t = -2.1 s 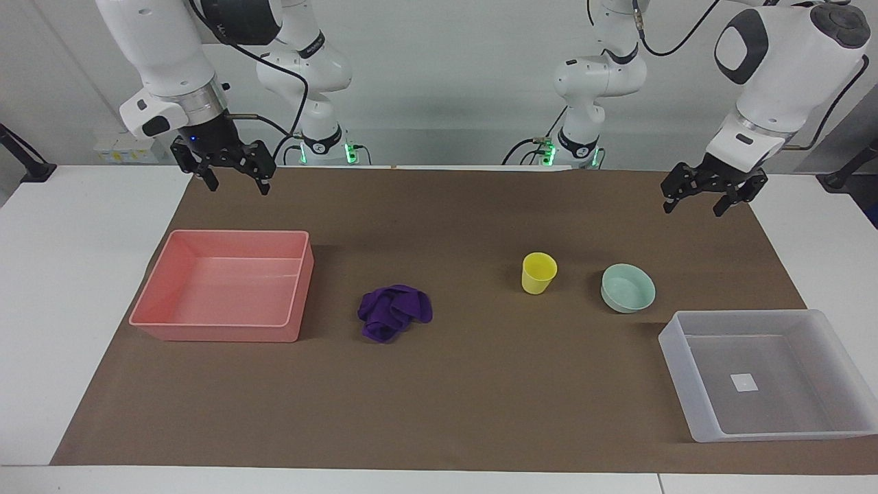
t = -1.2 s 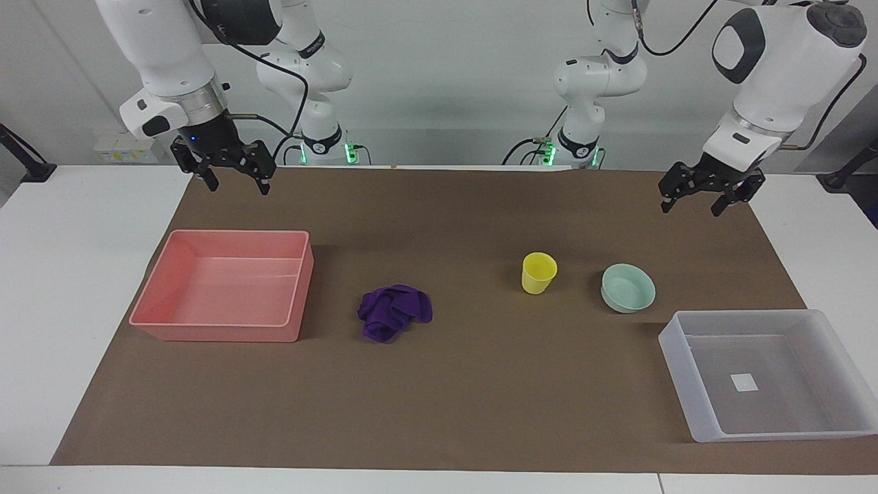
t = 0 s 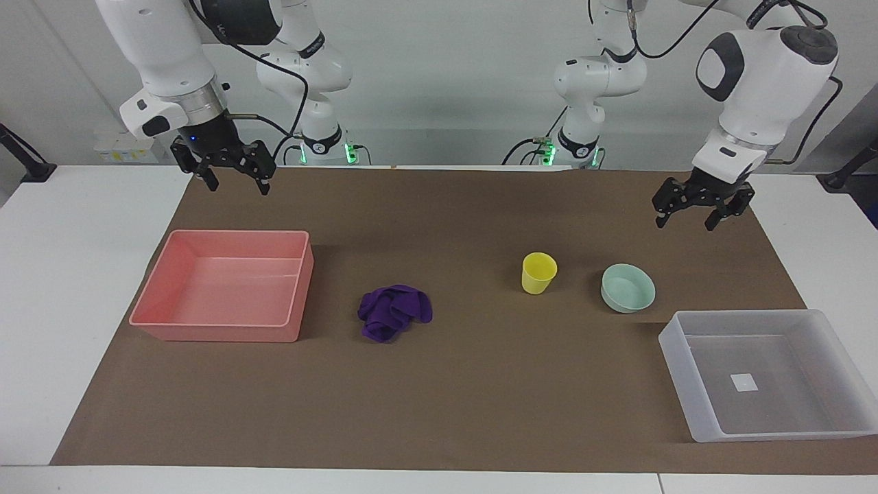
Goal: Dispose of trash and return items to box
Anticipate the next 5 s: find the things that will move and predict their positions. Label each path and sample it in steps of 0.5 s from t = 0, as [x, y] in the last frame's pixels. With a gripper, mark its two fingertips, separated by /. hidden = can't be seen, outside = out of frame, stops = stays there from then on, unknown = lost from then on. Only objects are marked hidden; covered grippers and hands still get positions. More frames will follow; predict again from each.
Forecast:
mint green bowl: [628, 288] [628, 288] [628, 288] [625, 287] [637, 285] [685, 289] [731, 309] [761, 342] [759, 362] [748, 366] [742, 369]
robot's left gripper: [644, 255]/[686, 255] [634, 275]/[672, 274] [626, 283]/[662, 282] [629, 285]/[647, 285] [655, 287]/[656, 287] [715, 284]/[717, 283] [764, 304]/[765, 303] [794, 337]/[796, 336] [780, 357]/[782, 357] [767, 363]/[768, 363] [761, 364]/[774, 361]
robot's right gripper: [216, 187]/[264, 190] [216, 187]/[264, 190] [216, 187]/[264, 190] [213, 187]/[261, 191] [232, 206]/[279, 207] [294, 257]/[339, 257] [336, 296]/[378, 293] [363, 308]/[401, 303] [363, 309]/[399, 303] [378, 305]/[387, 303] [373, 286]/[380, 285]

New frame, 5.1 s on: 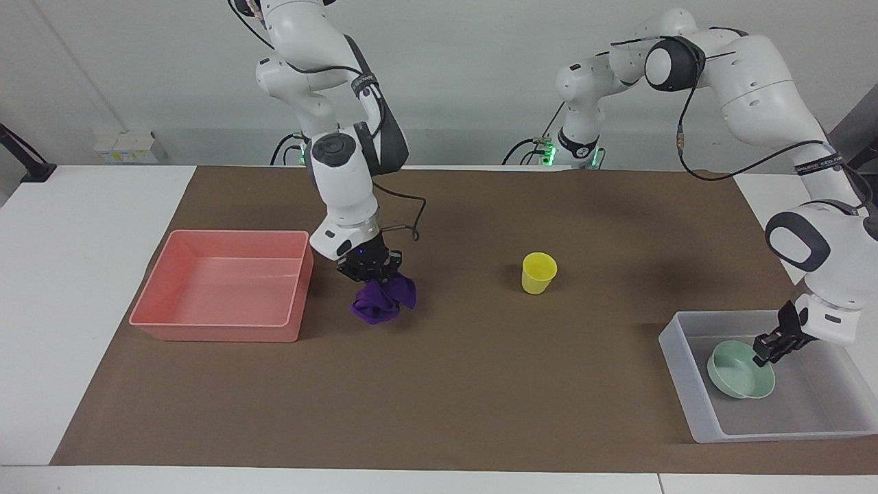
crumpled purple cloth: [383, 298] [339, 255] [263, 251] [230, 280] [234, 294] [244, 300] stops
yellow cup: [539, 273] [539, 273] [539, 273] [539, 273] [539, 273] [539, 273] [540, 274] [648, 299] [740, 321] [761, 341] [754, 356]
robot's left gripper: [762, 364]/[781, 358] [754, 341]/[795, 334] [670, 287]/[713, 286] [593, 268]/[635, 272] [540, 266]/[578, 270] [548, 275]/[558, 276] [565, 278]/[566, 278] [666, 295]/[668, 295] [762, 315]/[763, 315] [783, 337]/[784, 337] [771, 351]/[772, 351]
robot's right gripper: [371, 277]/[377, 277] [332, 246]/[339, 246] [259, 242]/[266, 241] [219, 270]/[226, 270] [232, 291]/[239, 291] [238, 299]/[244, 299] [231, 299]/[251, 298] [216, 295]/[256, 293] [237, 275]/[279, 275] [227, 234]/[273, 236] [199, 187]/[247, 191]

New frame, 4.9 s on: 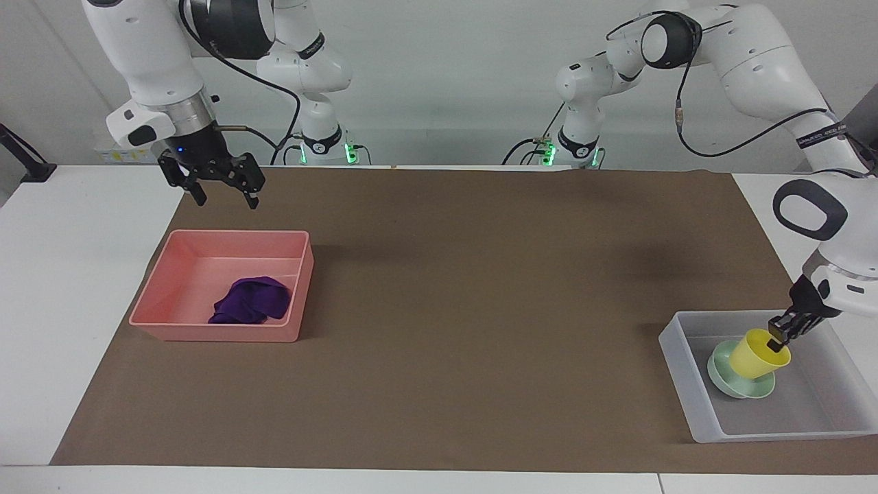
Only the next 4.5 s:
robot's left gripper: [777, 349]/[778, 348] [762, 355]/[763, 355] [757, 358]/[767, 354] [745, 351]/[784, 345] [687, 297]/[732, 298] [606, 260]/[650, 266] [620, 223]/[667, 229] [659, 199]/[709, 203] [656, 196]/[705, 199] [665, 197]/[714, 199]
robot's right gripper: [205, 202]/[253, 206] [185, 159]/[234, 164] [195, 174]/[242, 179] stops

